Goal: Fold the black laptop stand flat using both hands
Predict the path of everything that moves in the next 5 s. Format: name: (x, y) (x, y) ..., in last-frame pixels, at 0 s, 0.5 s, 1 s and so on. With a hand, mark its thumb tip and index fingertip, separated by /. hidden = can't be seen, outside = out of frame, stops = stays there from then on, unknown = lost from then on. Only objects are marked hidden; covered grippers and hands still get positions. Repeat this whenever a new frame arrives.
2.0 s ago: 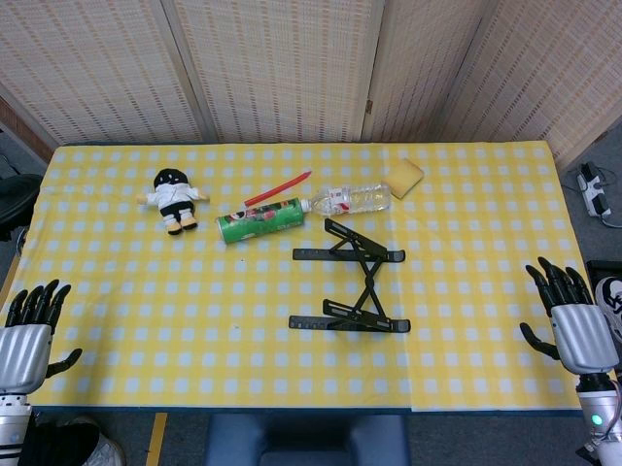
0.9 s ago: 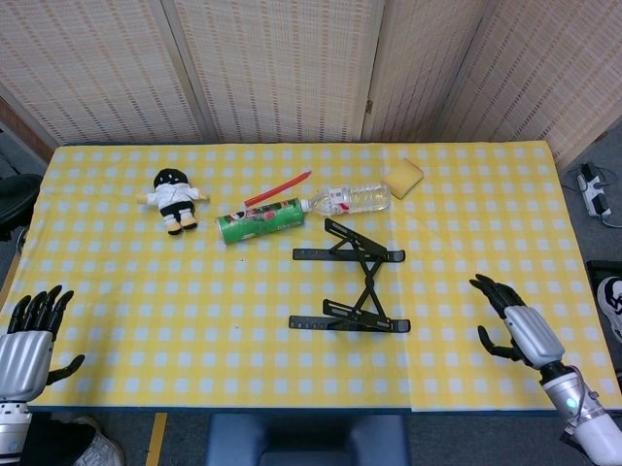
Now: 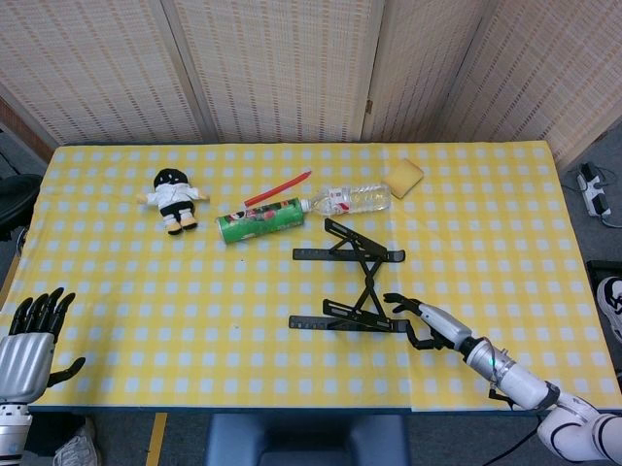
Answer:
black folding laptop stand: (355, 282) (332, 295) (309, 308) (309, 308) (309, 308) (299, 317) (282, 333) stops
left robot hand: (85, 358)/(74, 293) (82, 359)/(71, 294) (79, 361)/(67, 296) (86, 360)/(76, 296) (87, 360)/(79, 296) (89, 359)/(81, 295) (117, 363)/(116, 298) (172, 377)/(185, 311) (204, 386)/(218, 317) (216, 384)/(224, 315) (224, 384)/(229, 317)
right robot hand: (408, 325)/(384, 296) (366, 353)/(333, 322) (319, 383)/(285, 340) (368, 349)/(349, 297) (377, 324)/(369, 271) (355, 333)/(343, 283) (347, 359)/(327, 304) (357, 350)/(340, 290) (362, 343)/(347, 283) (361, 355)/(345, 298) (361, 367)/(342, 309)

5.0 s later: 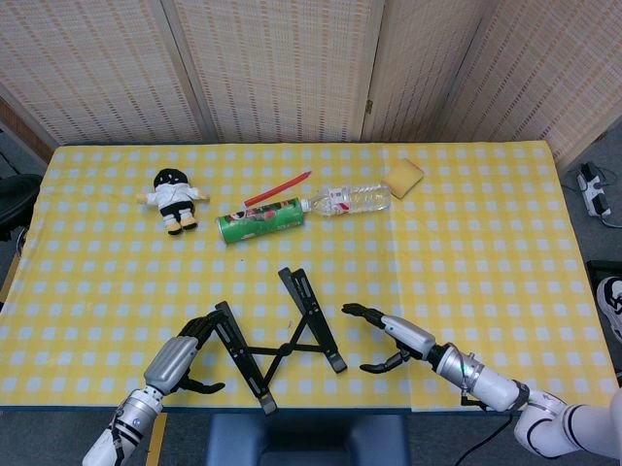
black folding laptop stand: (279, 337) (279, 337) (281, 337) (287, 336) (273, 329) (269, 331) (268, 331) (262, 337) (260, 345) stops
left robot hand: (224, 384)/(229, 317) (236, 386)/(242, 318) (244, 382)/(249, 316) (249, 375)/(255, 309) (230, 344)/(233, 279) (208, 336)/(203, 271) (180, 333)/(167, 269) (167, 337)/(151, 273) (166, 343)/(152, 278) stops
right robot hand: (361, 367)/(342, 309) (343, 364)/(323, 305) (338, 353)/(324, 296) (335, 355)/(320, 302) (331, 370)/(313, 313) (342, 374)/(324, 316) (323, 352)/(305, 293) (311, 371)/(284, 309) (318, 411)/(276, 349) (323, 420)/(279, 359) (319, 407)/(282, 350)

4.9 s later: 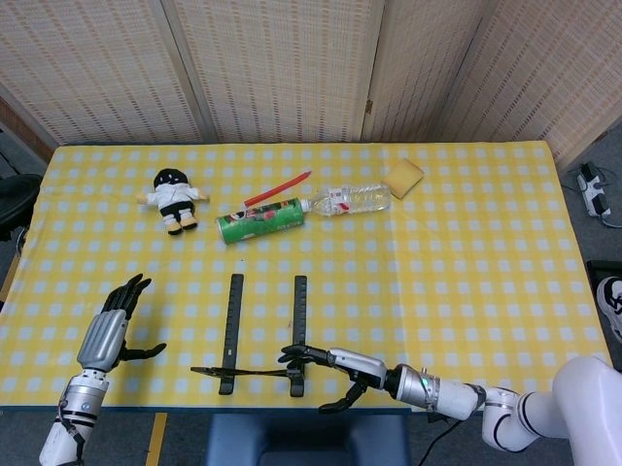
left robot hand: (165, 345)/(151, 280) (166, 343)/(151, 278) (166, 343)/(152, 278) (175, 354)/(171, 289) (197, 376)/(211, 320) (217, 382)/(233, 333) (223, 369)/(237, 324) (226, 367)/(237, 333) (225, 364)/(231, 345) (221, 366)/(224, 349) (224, 366)/(227, 351)
right robot hand: (320, 409)/(282, 349) (318, 400)/(282, 351) (318, 398)/(282, 354) (319, 396)/(283, 343) (319, 381)/(285, 316) (315, 387)/(284, 326) (311, 406)/(277, 349) (313, 406)/(277, 346) stops

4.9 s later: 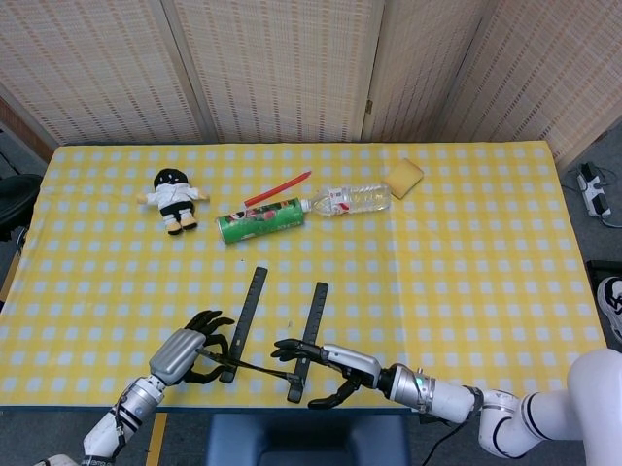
black folding laptop stand: (271, 342) (273, 340) (273, 340) (275, 336) (280, 329) (283, 324) (283, 324) (283, 324) (283, 324) (283, 324) (275, 323)
left robot hand: (224, 367)/(226, 351) (224, 364)/(229, 349) (224, 360)/(236, 338) (226, 352)/(250, 309) (228, 330)/(247, 276) (221, 309)/(229, 255) (206, 304)/(217, 253) (198, 313)/(211, 261) (192, 321)/(203, 267) (190, 324)/(201, 270) (189, 325)/(199, 272)
right robot hand: (309, 404)/(275, 344) (311, 401)/(278, 341) (323, 392)/(291, 330) (357, 372)/(328, 303) (382, 359)/(358, 283) (387, 358)/(366, 281) (378, 349)/(364, 298) (363, 317)/(363, 309) (341, 308)/(333, 296) (336, 308)/(328, 296) (324, 303)/(315, 292)

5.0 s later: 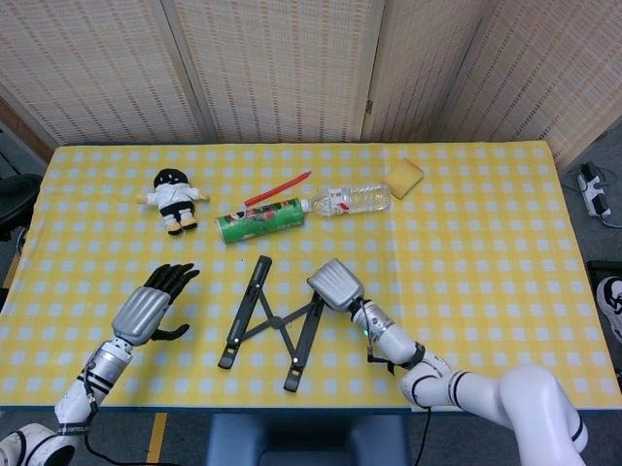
black folding laptop stand: (275, 323) (265, 322) (262, 321) (262, 321) (262, 321) (262, 321) (262, 321) (260, 321) (261, 328) stops
left robot hand: (189, 325)/(199, 272) (189, 309)/(205, 262) (204, 297)/(224, 256) (212, 294)/(237, 247) (218, 296)/(243, 248) (221, 299)/(245, 250) (224, 301)/(246, 251) (228, 305)/(251, 254) (236, 312)/(259, 260) (233, 311)/(253, 257) (216, 304)/(230, 247)
right robot hand: (324, 303)/(315, 292) (307, 300)/(296, 290) (306, 320)/(295, 309) (307, 334)/(295, 323) (308, 336)/(296, 326) (302, 335)/(292, 325) (294, 334)/(282, 324) (286, 336)/(274, 327) (279, 341)/(267, 333) (271, 347)/(251, 336) (264, 353)/(231, 340)

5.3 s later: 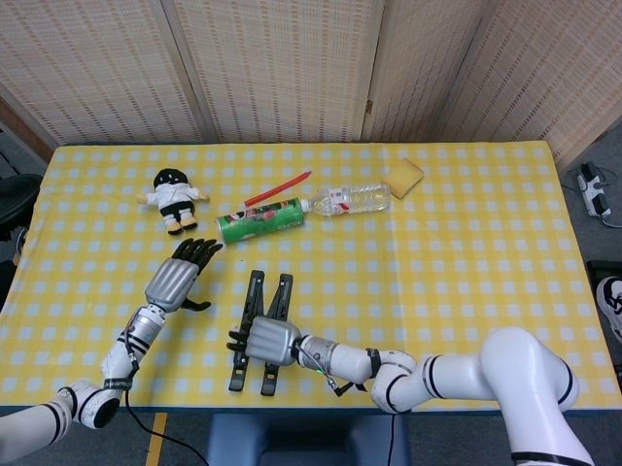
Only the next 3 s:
left robot hand: (210, 304)/(222, 246) (207, 305)/(218, 247) (205, 305)/(215, 246) (204, 304)/(213, 245) (187, 298)/(190, 237) (143, 306)/(135, 244) (109, 324)/(95, 261)
right robot hand: (262, 357)/(227, 346) (263, 357)/(230, 345) (264, 356)/(232, 344) (264, 356)/(235, 345) (303, 336)/(267, 308) (418, 320)/(396, 268) (499, 332)/(502, 270)

